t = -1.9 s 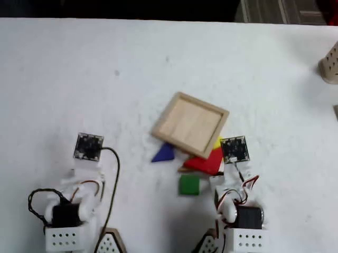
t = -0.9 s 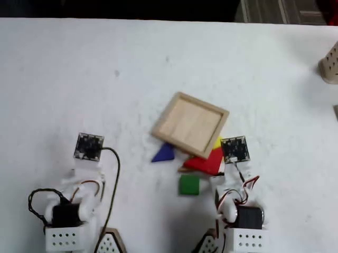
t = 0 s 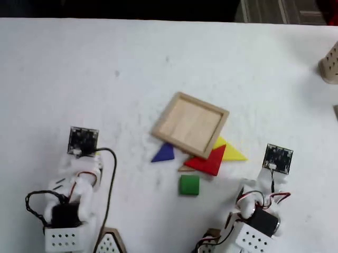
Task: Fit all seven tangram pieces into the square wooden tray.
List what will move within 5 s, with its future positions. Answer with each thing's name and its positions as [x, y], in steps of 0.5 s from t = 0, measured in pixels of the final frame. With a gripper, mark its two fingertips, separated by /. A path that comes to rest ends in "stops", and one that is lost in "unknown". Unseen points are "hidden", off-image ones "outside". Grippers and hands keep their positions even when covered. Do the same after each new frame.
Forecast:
square wooden tray: [191, 125] [191, 125] [191, 125] [189, 125] [174, 121] [138, 111] [115, 107] [115, 108] [115, 108] [118, 113] [124, 122]
left gripper: [95, 146]/[84, 145] [91, 128]/[76, 131] [137, 117]/[119, 113] [171, 121]/[157, 115] [154, 113]/[146, 111] [117, 111]/[110, 110] [94, 118]/[86, 119] [107, 116]/[93, 118] [125, 108]/[108, 110] [130, 122]/[121, 121] [127, 135]/[120, 133]

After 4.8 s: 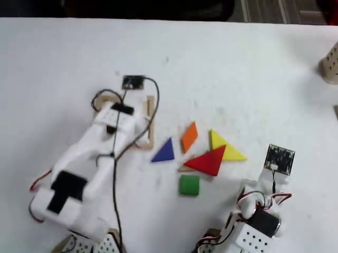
square wooden tray: [124, 122] [124, 122] [124, 122] [124, 122] [124, 122] [124, 122] [124, 122] [123, 121] [122, 115] stops
dark purple triangle: [165, 152] [165, 152] [165, 152] [165, 152] [165, 152] hidden hidden hidden [158, 152] [159, 154] hidden
left gripper: [139, 137]/[133, 134] [109, 131]/[101, 130] [62, 152]/[56, 153] [64, 158]/[58, 159] stops
right gripper: [273, 167]/[268, 166] [271, 164]/[267, 163] [252, 153]/[247, 153] [190, 157]/[185, 161] [176, 163]/[176, 174] [167, 149]/[170, 167] [164, 146]/[169, 165] [164, 144]/[167, 163] [167, 144]/[161, 160] [169, 145]/[158, 160] [166, 148]/[154, 163]

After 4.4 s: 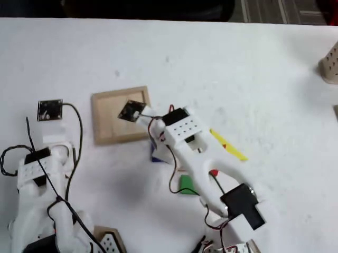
dark purple triangle: [159, 154] hidden hidden hidden hidden hidden hidden hidden [135, 110] stops
right gripper: [170, 144]/[159, 159] [167, 147]/[155, 162] [164, 150]/[151, 166] [161, 153]/[150, 167] [158, 156]/[151, 165] [156, 151]/[149, 160] [146, 127]/[138, 135] [138, 106]/[130, 114] [140, 103]/[131, 109] [142, 104]/[133, 109] [144, 108]/[135, 112]

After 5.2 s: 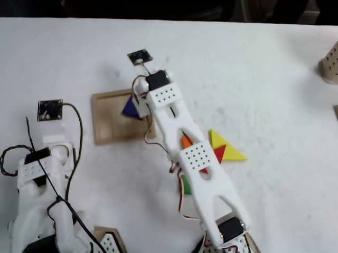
square wooden tray: [123, 116] [134, 130] [146, 144] [152, 147] [156, 148] stops
dark purple triangle: [133, 109] [145, 123] [157, 137] [162, 141] [167, 142] [162, 145] [156, 144] [153, 140] [150, 138] [145, 137] [144, 136]
orange parallelogram: [190, 137] [190, 138] [190, 138] hidden hidden hidden hidden [201, 133] hidden [201, 133] [201, 133]
large red triangle: [209, 161] [209, 162] [210, 162] [213, 165] [218, 168] stops
right gripper: [145, 109]/[136, 114] [158, 123]/[149, 127] [170, 136]/[161, 140] [176, 139]/[167, 143] [181, 140]/[172, 143] [173, 143]/[165, 147] [165, 145]/[156, 150] [165, 139]/[157, 143] [163, 138]/[155, 142] [156, 137]/[148, 142] [154, 136]/[146, 141]

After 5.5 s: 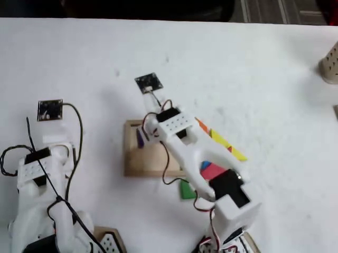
dark purple triangle: [144, 135] [137, 130] stops
orange parallelogram: [201, 133] [201, 133] [201, 133] hidden hidden [201, 133] [201, 134] [201, 135] [200, 137] [193, 143] [168, 143]
right gripper: [154, 137]/[146, 141] [146, 133]/[139, 138] [142, 135]/[135, 140] [181, 133]/[174, 136] [204, 145]/[194, 147] [210, 139]/[195, 141] [211, 134]/[195, 136] [211, 133]/[196, 135] [206, 135]/[194, 137] [197, 138]/[187, 142] [173, 139]/[164, 145]

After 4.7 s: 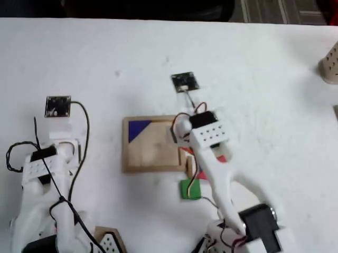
orange parallelogram: [189, 147] [154, 141] [156, 146] [159, 150] [160, 151] [159, 145] [159, 142] [159, 140] [161, 137] [163, 133] [162, 135]
right gripper: [192, 140]/[183, 144] [160, 139]/[152, 145] [162, 143]/[154, 149] [164, 148]/[156, 154] [165, 149]/[157, 156] [167, 147]/[159, 153] [168, 143]/[160, 149] [167, 140]/[159, 146] [170, 138]/[161, 144] [176, 136]/[167, 141] [176, 137]/[167, 142]

